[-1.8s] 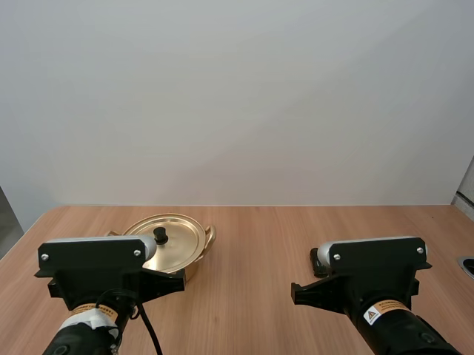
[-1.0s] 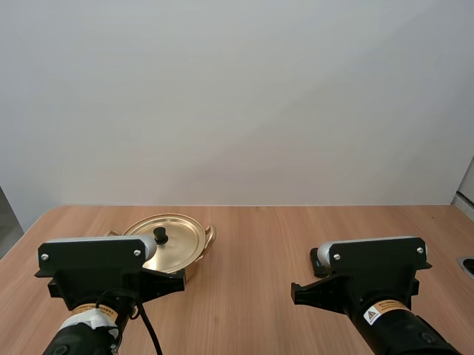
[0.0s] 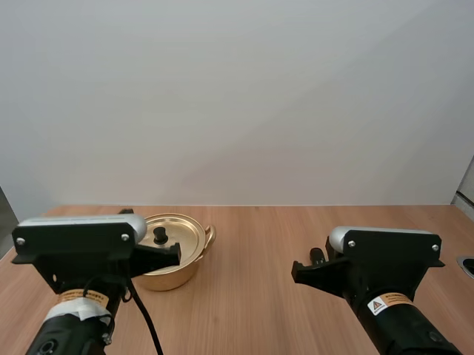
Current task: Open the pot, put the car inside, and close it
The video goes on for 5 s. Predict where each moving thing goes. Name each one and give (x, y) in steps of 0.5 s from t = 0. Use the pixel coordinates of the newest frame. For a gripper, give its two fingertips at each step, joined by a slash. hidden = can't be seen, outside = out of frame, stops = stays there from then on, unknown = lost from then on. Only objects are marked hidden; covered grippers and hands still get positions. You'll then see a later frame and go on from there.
robot's left gripper: (130, 218)/(130, 218) (86, 122)/(86, 122) (113, 136)/(113, 136) (144, 135)/(144, 135) (163, 171)/(163, 171) (162, 164)/(162, 164) (142, 200)/(142, 200) (143, 184)/(143, 184) (149, 182)/(153, 184) (145, 197)/(177, 207) (147, 221)/(178, 229)
robot's right gripper: (332, 245)/(332, 245) (365, 191)/(365, 191) (380, 138)/(380, 138) (435, 111)/(435, 111) outside outside outside (379, 84)/(379, 84) (345, 156)/(345, 156) (327, 231)/(327, 231) (327, 232)/(327, 232)

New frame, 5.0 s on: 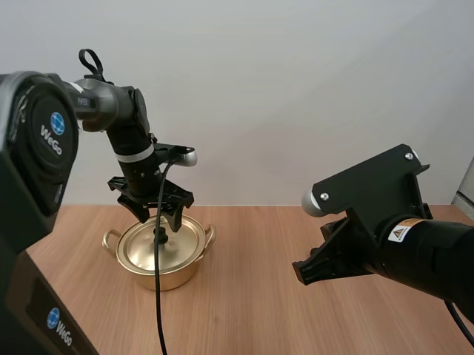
gold pot lid with black knob: (161, 243) (161, 243) (161, 243) (161, 243) (161, 228) (161, 214) hidden hidden hidden hidden hidden
robot's left gripper: (147, 221)/(178, 229) (146, 224)/(174, 233) (145, 234)/(173, 244) (151, 235)/(178, 244) (154, 238)/(168, 243) (156, 219)/(167, 223) (155, 88)/(170, 93) outside outside outside outside
robot's right gripper: (327, 232)/(327, 232) (327, 233)/(327, 233) (327, 233)/(327, 233) (327, 233)/(327, 233) (327, 234)/(327, 234) (327, 234)/(327, 234) (331, 234)/(331, 234) (340, 209)/(340, 209) (333, 175)/(333, 175) (319, 228)/(319, 228) (304, 240)/(335, 232)

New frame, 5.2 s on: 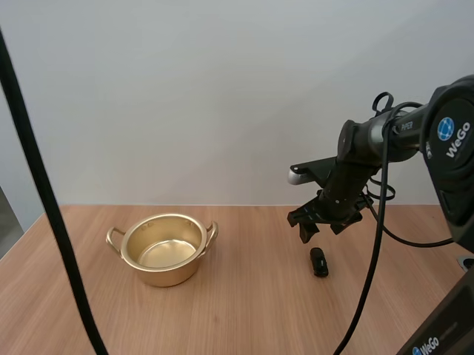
black toy car: (319, 263) (319, 263) (319, 263) (306, 232) (294, 202) (274, 182) (223, 207) (173, 232) (170, 243) (171, 249) (171, 255)
robot's right gripper: (303, 239)/(334, 232) (303, 243)/(334, 235) (301, 264)/(331, 257) (307, 267)/(324, 264) (306, 252)/(321, 249) (255, 163)/(269, 159) (181, 192)/(193, 183) (162, 235)/(172, 223) (160, 252)/(169, 240) (160, 255)/(168, 242) (162, 261)/(169, 249)

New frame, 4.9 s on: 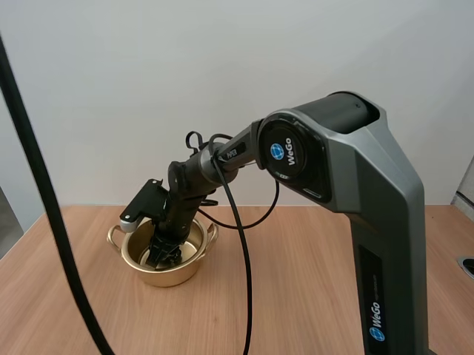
gold pot lid with black knob: hidden hidden hidden hidden hidden hidden (111, 47) (129, 132) (145, 188) (148, 202) (150, 219)
black toy car: (171, 255) (169, 253) (160, 257) (150, 264) (153, 262) stops
robot's left gripper: outside outside outside outside outside outside (79, 64)/(107, 69) (119, 172)/(139, 177) (131, 189)/(148, 194) (133, 208)/(147, 213) (142, 214)/(155, 219)
robot's right gripper: (162, 261)/(169, 249) (161, 265)/(172, 247) (152, 238)/(164, 220) (159, 183)/(163, 178) (251, 128)/(251, 128) (344, 95)/(344, 95) (358, 136)/(358, 136) (343, 155)/(343, 155) (345, 150)/(345, 150) (351, 157)/(351, 157) (349, 159)/(349, 159)

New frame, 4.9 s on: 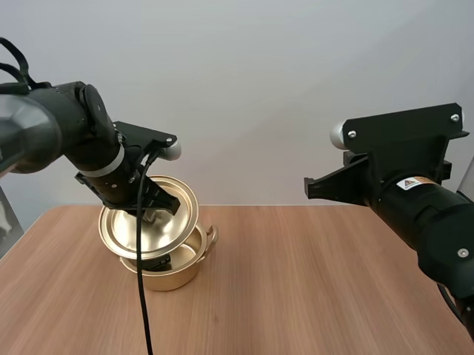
gold pot lid with black knob: (148, 217) (159, 227) (161, 237) (159, 241) stops
robot's left gripper: (139, 212)/(152, 217) (149, 222)/(162, 225) (152, 233)/(164, 236) (152, 238)/(164, 241) (152, 238)/(164, 241) (153, 238)/(165, 240) (149, 232)/(173, 237) (153, 167)/(180, 170) (123, 108)/(160, 110) (97, 135)/(142, 141) (92, 163)/(137, 166)
robot's right gripper: (349, 159)/(349, 159) (348, 161)/(348, 161) (347, 161)/(347, 161) (346, 163)/(346, 163) (346, 163)/(346, 163) (346, 163)/(346, 163) (344, 165)/(344, 165) (345, 166)/(345, 166) (341, 167)/(341, 167) (336, 170)/(336, 170) (340, 176)/(340, 176)

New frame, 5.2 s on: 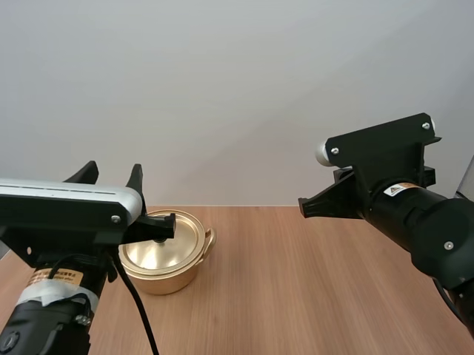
robot's left gripper: (90, 164)/(136, 166) (120, 214)/(159, 218) (117, 230)/(153, 234) (121, 229)/(156, 234) (128, 250)/(161, 252) stops
robot's right gripper: (340, 176)/(340, 176) (342, 184)/(342, 184) (343, 186)/(343, 186) (346, 185)/(346, 185) (346, 184)/(346, 184) (342, 183)/(342, 183) (314, 196)/(314, 196) (314, 209)/(314, 209) (341, 236)/(341, 236) (347, 245)/(347, 245) (343, 262)/(343, 262)

